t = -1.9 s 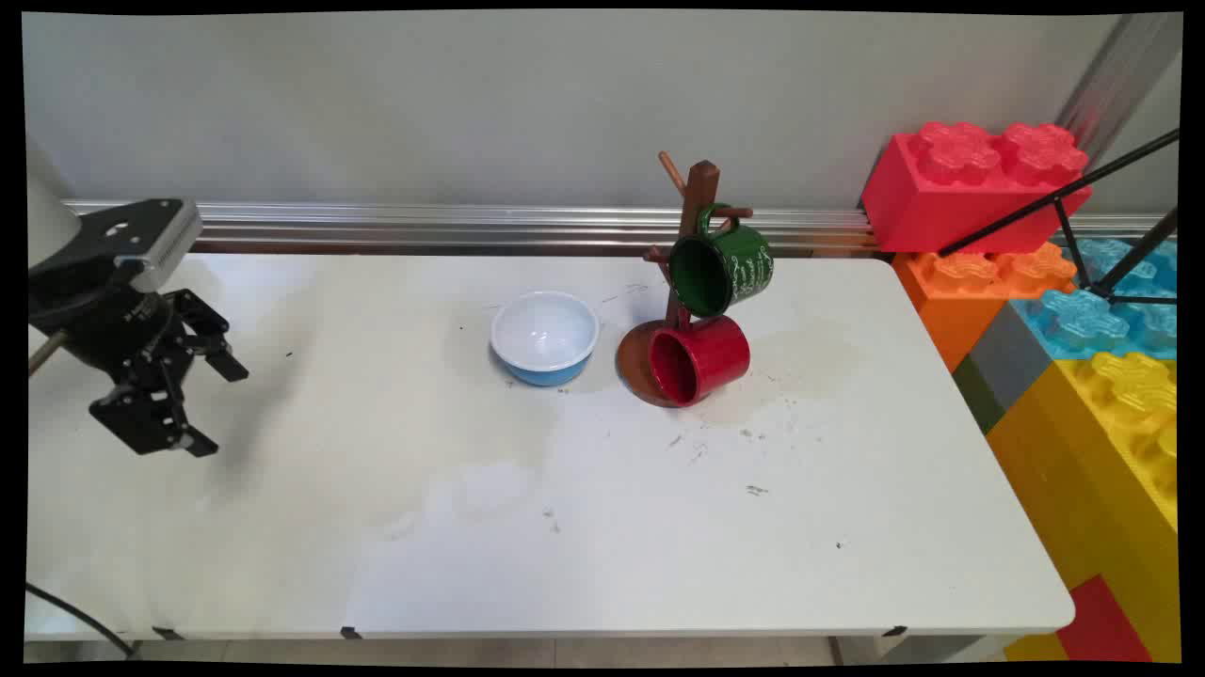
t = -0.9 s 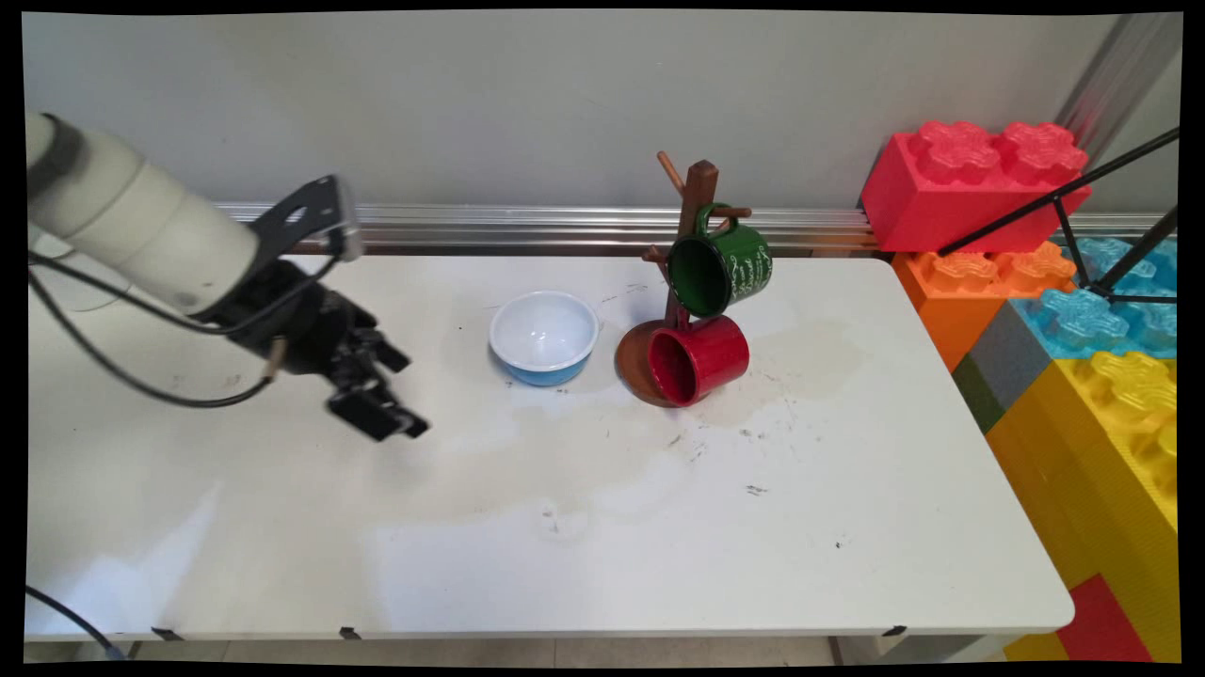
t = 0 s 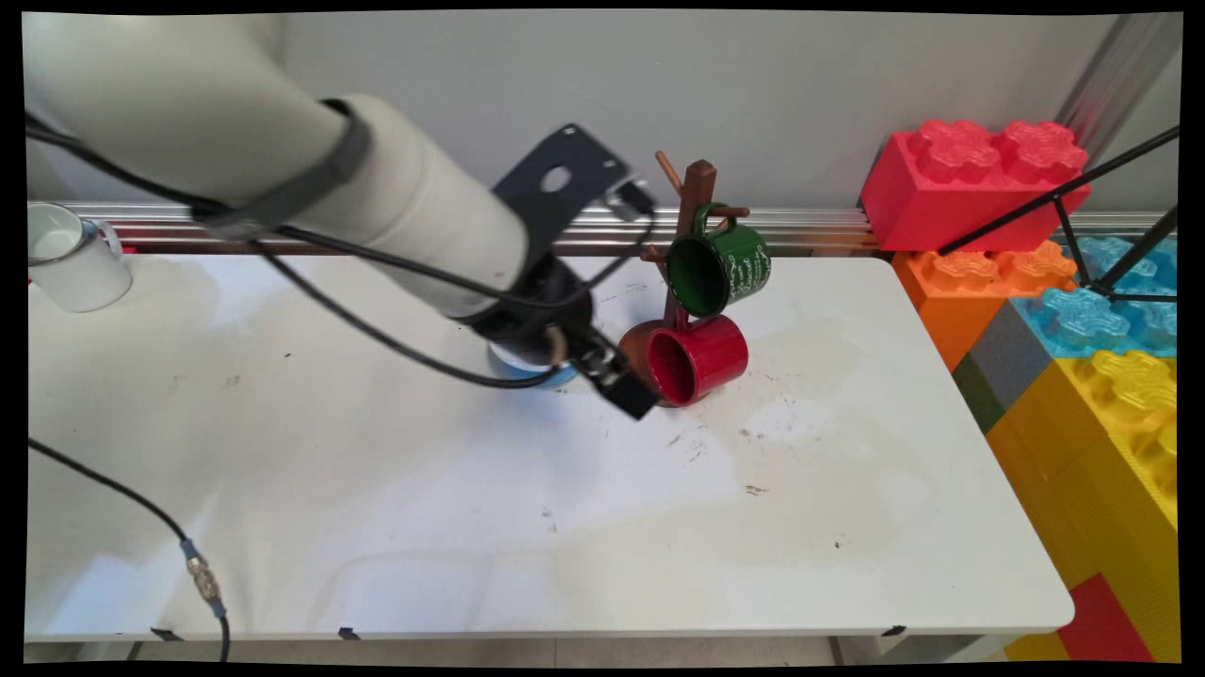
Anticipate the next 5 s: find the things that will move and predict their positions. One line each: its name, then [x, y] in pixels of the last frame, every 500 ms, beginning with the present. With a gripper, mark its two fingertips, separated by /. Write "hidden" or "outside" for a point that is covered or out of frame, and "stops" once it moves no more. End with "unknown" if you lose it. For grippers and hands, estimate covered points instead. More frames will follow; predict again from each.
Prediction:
black robot gripper: [648, 408]/[614, 340] [720, 380]/[683, 316] [746, 348]/[710, 284] [750, 337]/[714, 275] [764, 342]/[725, 278] [774, 339]/[733, 275] [776, 331]/[735, 268] [777, 322]/[736, 264] [748, 305]/[731, 280] [724, 298]/[714, 281] [719, 299]/[711, 283]

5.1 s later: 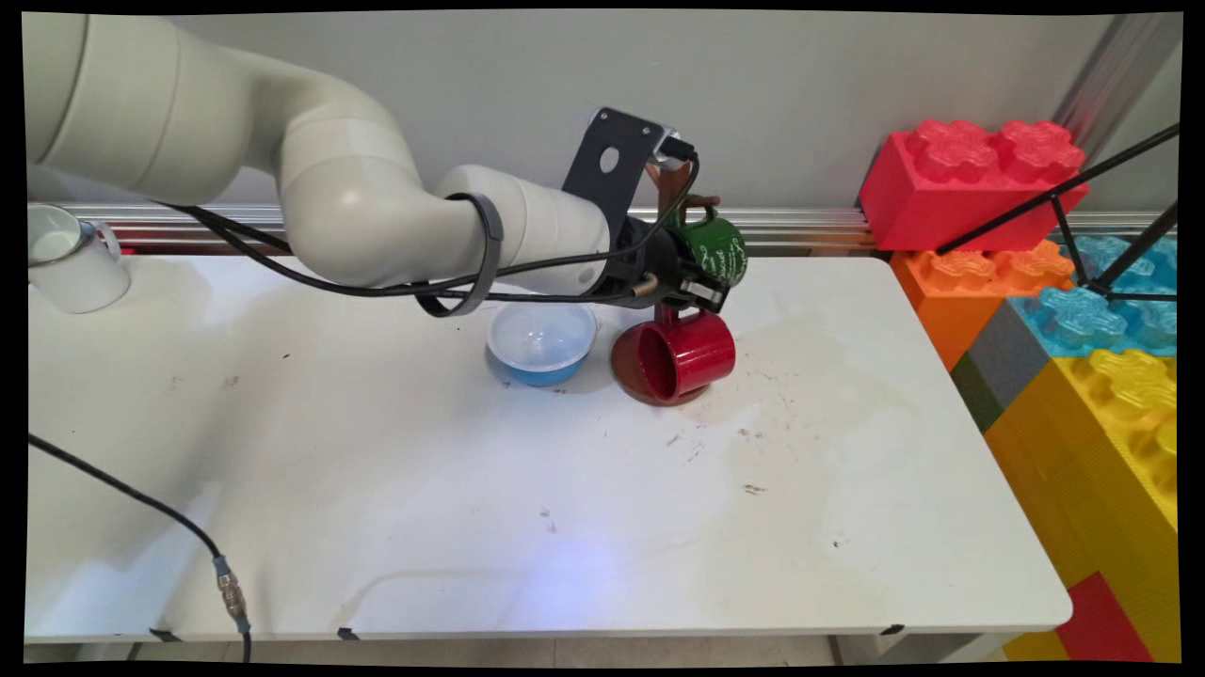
green mug with white lettering: [699, 258] [724, 262] [749, 267] [773, 272] [783, 294] [794, 315] [792, 343] [755, 390] [717, 436] [692, 471] [664, 485]
black robot gripper: [719, 299]/[712, 284] [744, 303]/[735, 288] [768, 307]/[759, 292] [791, 312]/[782, 297] [801, 336]/[791, 321] [810, 360]/[801, 345] [806, 391]/[797, 375] [763, 438]/[758, 420] [721, 485]/[718, 465] [689, 521]/[688, 500] [655, 534]/[655, 513]

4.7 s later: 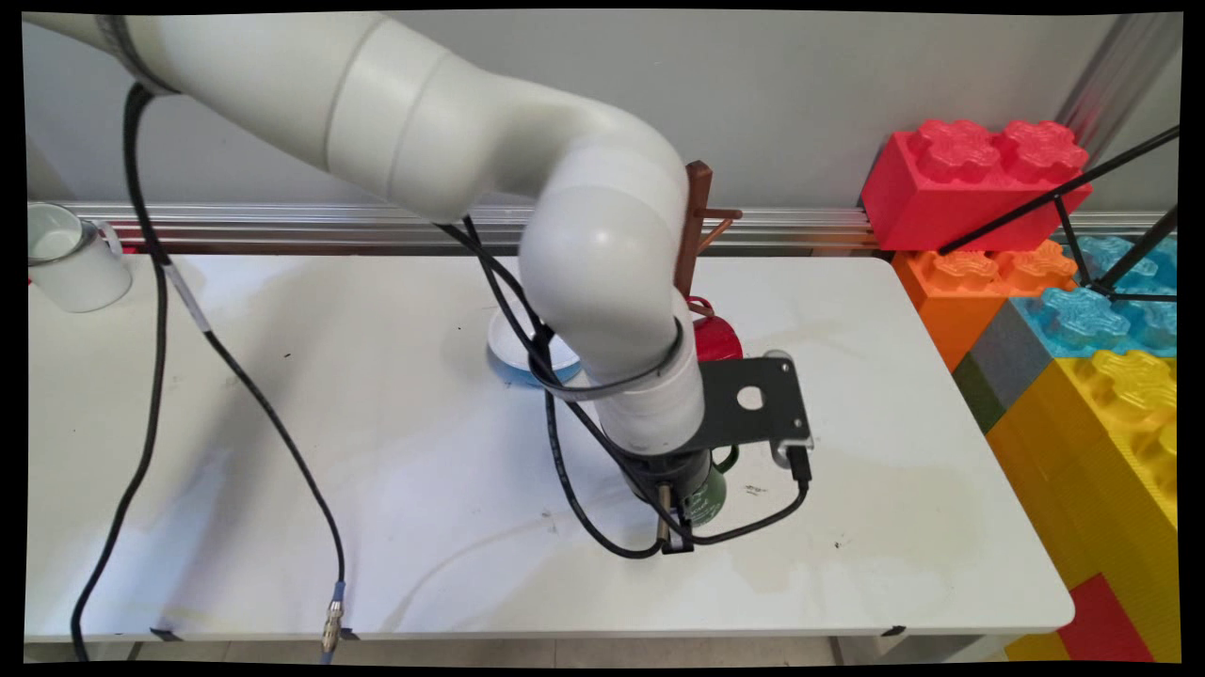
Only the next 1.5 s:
green mug with white lettering: [685, 480] [654, 488] [646, 494] [640, 500]
black robot gripper: [680, 530]/[680, 510] [643, 536]/[643, 515] [632, 550]/[636, 507] [624, 565]/[631, 499]

